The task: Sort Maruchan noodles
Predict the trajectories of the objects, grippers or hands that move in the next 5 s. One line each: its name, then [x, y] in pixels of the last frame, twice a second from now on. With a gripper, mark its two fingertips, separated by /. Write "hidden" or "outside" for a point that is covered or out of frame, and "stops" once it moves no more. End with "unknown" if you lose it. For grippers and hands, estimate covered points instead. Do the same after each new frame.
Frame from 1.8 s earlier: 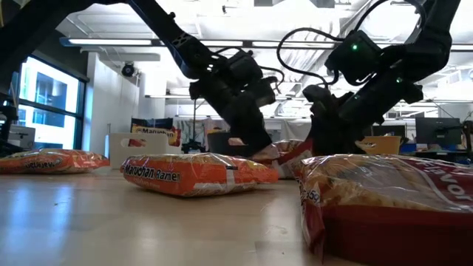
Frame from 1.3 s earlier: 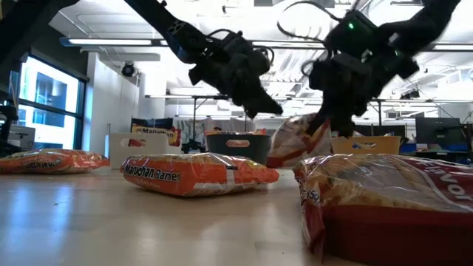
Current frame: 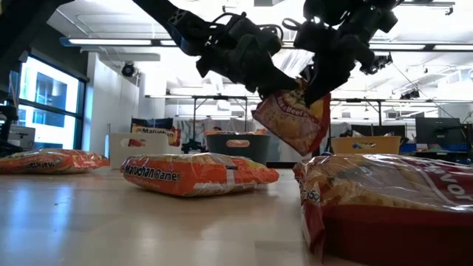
red roast beef ramen packet: [293, 117] [283, 124] [251, 96] [226, 73] [217, 58] [218, 56] [219, 57] [220, 54] [219, 47] [219, 47] [219, 42]
robot's left gripper: [300, 92]/[297, 87] [286, 96]/[286, 96] [252, 70]/[252, 70] [218, 44]/[218, 44] [217, 35]/[217, 35] [217, 35]/[217, 35] [217, 35]/[217, 35] [217, 31]/[217, 31] [218, 20]/[218, 20] stops
robot's right gripper: [302, 106]/[301, 106] [305, 100]/[302, 99] [286, 75]/[288, 81] [247, 72]/[249, 79] [236, 51]/[238, 58] [238, 54]/[239, 57] [242, 66]/[242, 66] [239, 51]/[241, 60] [238, 43]/[240, 53] [238, 43]/[240, 53] [236, 43]/[240, 57]

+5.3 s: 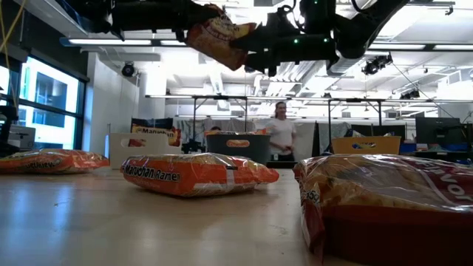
red roast beef ramen packet: [220, 38] [221, 39] [223, 46] [222, 55] [220, 64] [218, 67] [213, 72] [187, 92] [161, 112] [147, 127] [153, 130]
robot's left gripper: [218, 12]/[218, 12] [218, 13]/[218, 13] [218, 26]/[218, 24] [197, 37]/[198, 32] [212, 44]/[213, 38] [221, 64]/[221, 61] [219, 64]/[219, 64] [200, 68]/[200, 68] [160, 99]/[160, 99] [150, 117]/[150, 117] [154, 120]/[154, 120]
robot's right gripper: [230, 44]/[234, 58] [229, 43]/[232, 51] [231, 51]/[232, 52] [230, 60]/[231, 60] [230, 72]/[230, 72] [228, 71]/[228, 71] [229, 72]/[229, 72] [232, 70]/[233, 70] [247, 73]/[247, 73] stops

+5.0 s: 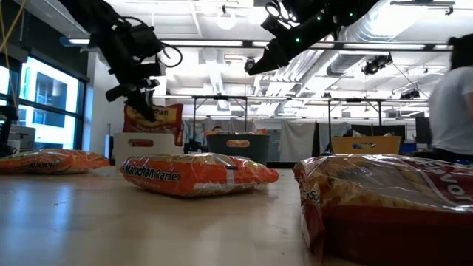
red roast beef ramen packet: [153, 129] [155, 140] [152, 142] [149, 143] [147, 144] [147, 144] [147, 147] stops
robot's left gripper: [154, 120]/[154, 120] [158, 134]/[158, 134] [158, 134]/[157, 135] [158, 126]/[154, 130] [136, 120]/[136, 121] [134, 140]/[134, 140] [137, 147]/[137, 147] [148, 129]/[148, 129] [155, 117]/[155, 117] [196, 107]/[196, 107] [215, 120]/[219, 118]
robot's right gripper: [249, 73]/[249, 73] [248, 73]/[248, 73] [250, 76]/[250, 76] [250, 76]/[250, 76] [250, 78]/[250, 78] [251, 78]/[251, 78] [251, 79]/[251, 79] [253, 81]/[253, 81] [259, 97]/[259, 97] [264, 97]/[264, 97] [271, 104]/[271, 104]

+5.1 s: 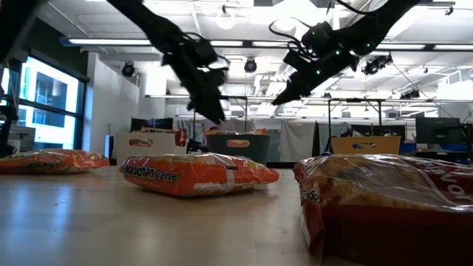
robot's left gripper: [219, 123]/[224, 120] [225, 143]/[231, 139] [227, 141]/[228, 141] [235, 124]/[235, 124] [242, 128]/[242, 128] [243, 114]/[243, 114] [210, 126]/[212, 125] [207, 137]/[213, 132] [214, 138]/[218, 132] [219, 137]/[219, 137] [232, 121]/[232, 121]
robot's right gripper: [272, 104]/[272, 104] [275, 104]/[275, 104] [275, 104]/[275, 104] [276, 106]/[276, 106] [277, 108]/[277, 108] [260, 114]/[261, 115] [262, 113]/[262, 115] [263, 114]/[263, 115] [263, 113]/[263, 115] [263, 113]/[263, 115] [270, 117]/[270, 119]

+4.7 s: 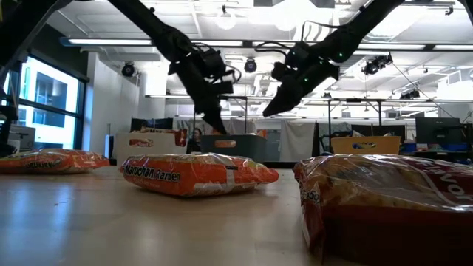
orange ramen packet: [234, 143] [237, 137] [239, 132] [237, 137] [234, 145] [234, 145] [234, 145] [234, 145] [234, 144] [234, 141] [234, 136]
robot's left gripper: [225, 134]/[225, 134] [235, 117]/[235, 117] [237, 116]/[237, 116] [237, 111]/[237, 111] [233, 112]/[233, 112] [211, 126]/[215, 124] [212, 143]/[221, 139] [216, 149]/[222, 146] [218, 147]/[218, 147] [227, 125]/[227, 125] [237, 119]/[237, 119]
robot's right gripper: [263, 114]/[264, 116] [268, 115]/[268, 118] [263, 133]/[264, 135] [260, 132]/[260, 133] [260, 132]/[261, 133] [263, 128]/[263, 128] [268, 123]/[268, 123] [268, 119]/[268, 119] [268, 119]/[268, 119] [261, 109]/[261, 109] [245, 121]/[245, 122]

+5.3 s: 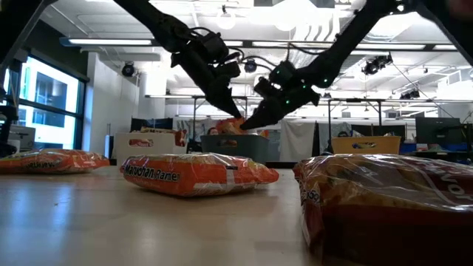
orange ramen packet: [236, 134] [233, 146] [233, 146] [233, 146] [233, 145] [232, 142] [231, 141] [229, 138] [226, 132] stops
robot's left gripper: [240, 117]/[240, 117] [240, 116]/[240, 116] [209, 134]/[215, 132] [211, 147]/[215, 145] [228, 137]/[228, 137] [237, 128]/[237, 128] [241, 125]/[241, 125] [235, 105]/[236, 104] [221, 111]/[226, 108] [220, 123]/[224, 120] [230, 129]/[234, 126]
robot's right gripper: [240, 128]/[238, 129] [235, 134]/[234, 135] [251, 129]/[251, 129] [250, 129]/[250, 129] [248, 130]/[248, 131] [235, 130]/[234, 131] [231, 136]/[229, 137] [231, 136]/[231, 136] [226, 124]/[226, 124] [227, 117]/[227, 117] [227, 115]/[227, 115]

